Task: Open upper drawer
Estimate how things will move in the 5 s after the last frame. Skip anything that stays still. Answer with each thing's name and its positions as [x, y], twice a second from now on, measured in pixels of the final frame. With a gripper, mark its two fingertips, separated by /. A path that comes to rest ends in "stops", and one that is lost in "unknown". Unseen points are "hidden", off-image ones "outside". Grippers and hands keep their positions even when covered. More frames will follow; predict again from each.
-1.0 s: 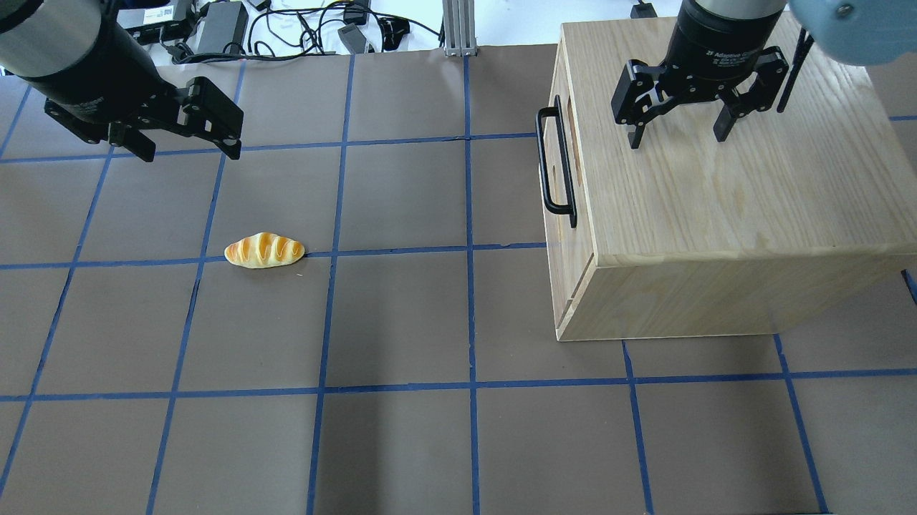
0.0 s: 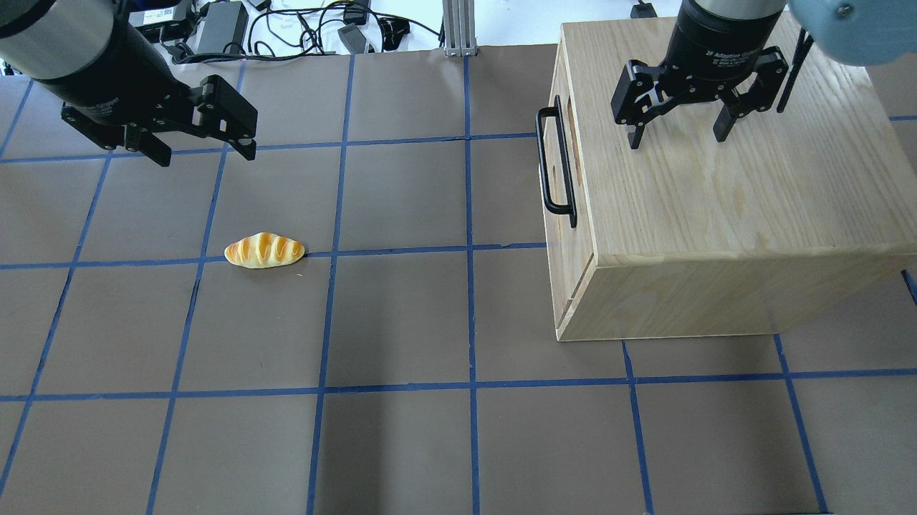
wooden upper drawer with black handle: [688, 166] [688, 166] [688, 166] [688, 166] [688, 166] [688, 166] [688, 166] [688, 166] [686, 166] [676, 166] [650, 166]
left gripper: [165, 164]/[251, 157] [279, 165]/[358, 144] [375, 158]/[446, 125] [436, 156]/[503, 122] [464, 168]/[529, 135] [485, 186]/[548, 152] [490, 189]/[552, 156] [490, 191]/[553, 159] [488, 193]/[552, 164] [479, 199]/[543, 172] [452, 197]/[517, 172]

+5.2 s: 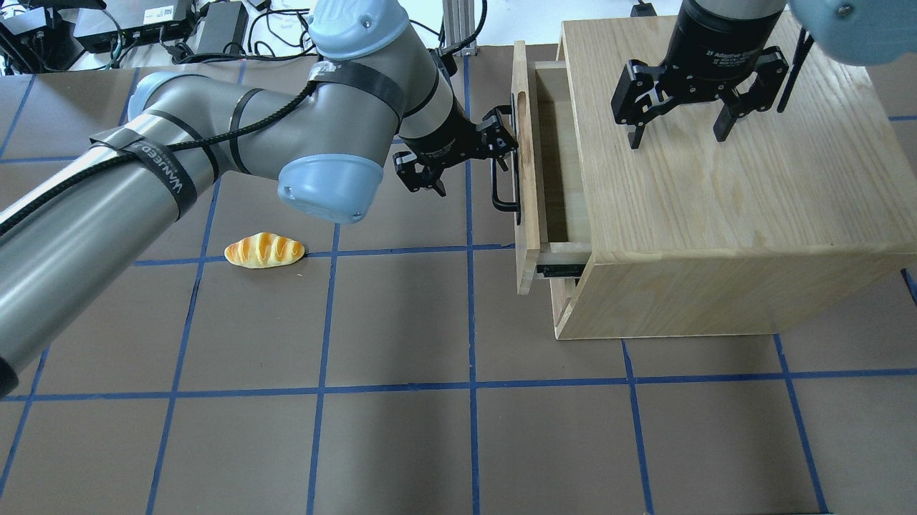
wooden upper drawer with black handle: [640, 166] [618, 167] [604, 167] [592, 167] [576, 167] [554, 168] [540, 169] stops
left gripper: [443, 196]/[507, 170] [419, 193]/[484, 171] [402, 194]/[468, 173] [390, 195]/[455, 175] [374, 194]/[438, 178] [349, 192]/[412, 179] [331, 191]/[394, 179] [311, 186]/[376, 176] [253, 167]/[326, 163] [200, 150]/[282, 152] [173, 143]/[260, 145]

